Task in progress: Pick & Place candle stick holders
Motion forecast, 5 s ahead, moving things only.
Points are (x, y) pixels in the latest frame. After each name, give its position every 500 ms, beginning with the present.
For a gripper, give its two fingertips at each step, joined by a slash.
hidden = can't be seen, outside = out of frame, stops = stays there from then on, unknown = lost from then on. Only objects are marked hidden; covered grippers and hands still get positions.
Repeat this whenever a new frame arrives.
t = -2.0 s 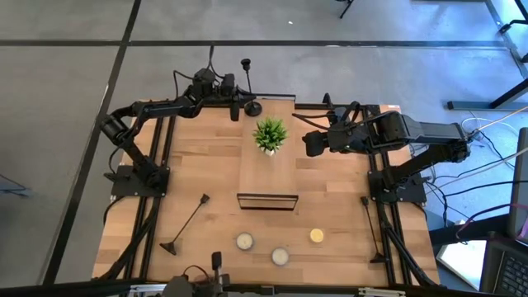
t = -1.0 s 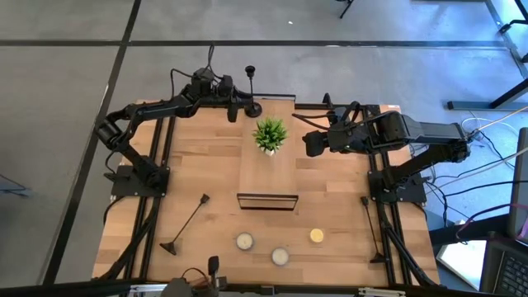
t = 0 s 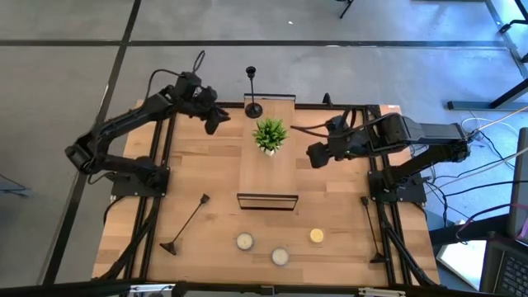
robot's left gripper: (228, 116)/(230, 120) (227, 144)/(229, 147) (220, 175)/(222, 178) (218, 190)/(221, 194) (223, 202)/(226, 206) (228, 215)/(231, 219) (225, 218)/(228, 223) (223, 220)/(227, 224) (223, 220)/(227, 225) (220, 226)/(223, 231) (220, 228)/(222, 234)
robot's right gripper: (307, 154)/(321, 149) (312, 184)/(324, 175) (329, 225)/(336, 210) (337, 261)/(342, 242) (348, 267)/(356, 249) (324, 248)/(338, 237) (311, 243)/(323, 232) (314, 244)/(327, 234) (313, 247)/(325, 236) (316, 262)/(328, 250) (298, 293)/(309, 284)

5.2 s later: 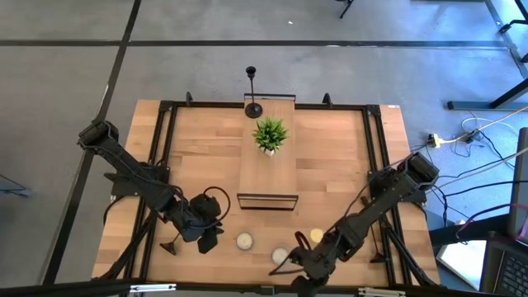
robot's right gripper: outside/(308, 294) outside/(314, 294) (310, 272)/(326, 262) (306, 242)/(324, 233) (307, 240)/(325, 232) (308, 240)/(327, 232) (308, 238)/(326, 231) (307, 238)/(325, 231) (309, 239)/(325, 233) (312, 237)/(324, 234) (309, 241)/(322, 236)

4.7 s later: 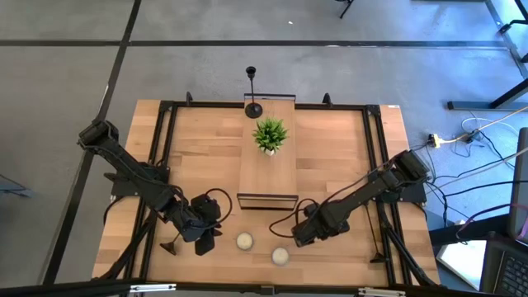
small yellow candle: (317, 236) (316, 235) hidden hidden hidden hidden (294, 104) (294, 98) (294, 98) (296, 116) (298, 135)
robot's left gripper: (221, 228)/(221, 234) (220, 228)/(221, 234) (221, 228)/(221, 234) (220, 229)/(220, 235) (220, 229)/(220, 235) (220, 227)/(222, 233) (224, 222)/(226, 224) (229, 216)/(229, 218) (231, 210)/(232, 211) stops
robot's right gripper: (312, 239)/(324, 235) (311, 240)/(324, 234) (306, 218)/(319, 211) (295, 200)/(307, 192) (287, 180)/(299, 173) (289, 137)/(300, 131) (293, 101)/(304, 96) (295, 97)/(304, 91) (293, 102)/(302, 96) (300, 129)/(306, 120) (298, 143)/(303, 133)

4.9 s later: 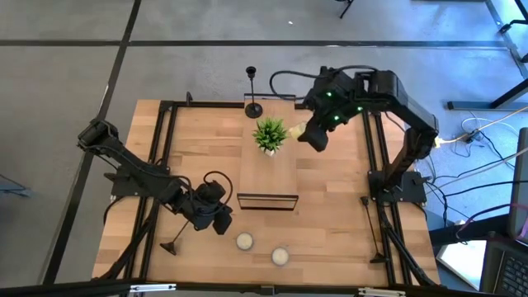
small yellow candle: (298, 131) (299, 150) (299, 164) hidden hidden hidden hidden hidden hidden (287, 156) (287, 156)
robot's right gripper: (299, 141)/(304, 130) (300, 153)/(304, 141) (304, 174)/(307, 161) (301, 160)/(306, 148) (296, 163)/(300, 150) (292, 161)/(296, 148) (290, 160)/(293, 147) (289, 160)/(293, 146) (288, 162)/(292, 148) stops

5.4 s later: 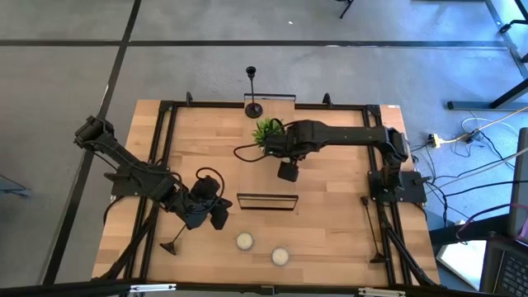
robot's left gripper: (232, 204)/(232, 204) (232, 204)/(232, 204) (231, 206)/(232, 206) (225, 219)/(225, 220) (219, 228)/(219, 229) (216, 232)/(217, 233) (215, 234)/(215, 236) (215, 235)/(215, 236) (217, 231)/(217, 233) (229, 211)/(230, 212) (239, 192)/(239, 192)
robot's right gripper: (287, 164)/(292, 147) (287, 161)/(292, 143) (284, 176)/(288, 158) (289, 182)/(293, 172) (283, 213)/(289, 204) (275, 242)/(281, 234) (248, 260)/(249, 254) (245, 252)/(241, 244) (245, 259)/(243, 255) (292, 207)/(292, 206) (301, 187)/(301, 187)

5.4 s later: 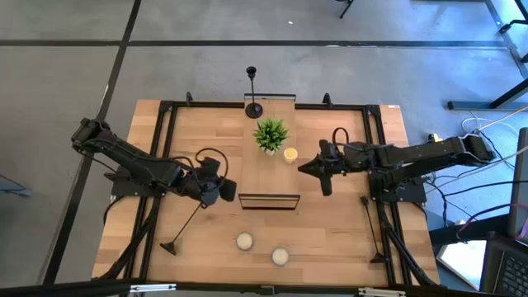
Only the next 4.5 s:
robot's left gripper: (231, 181)/(232, 181) (226, 172)/(227, 172) stops
robot's right gripper: (298, 169)/(298, 169) (290, 169)/(290, 168) (289, 166)/(289, 165) (289, 163)/(289, 163) (290, 160)/(290, 160) (289, 160)/(289, 160) (286, 162)/(287, 162) (279, 162)/(279, 161) (280, 160)/(281, 159) (283, 158)/(283, 157)

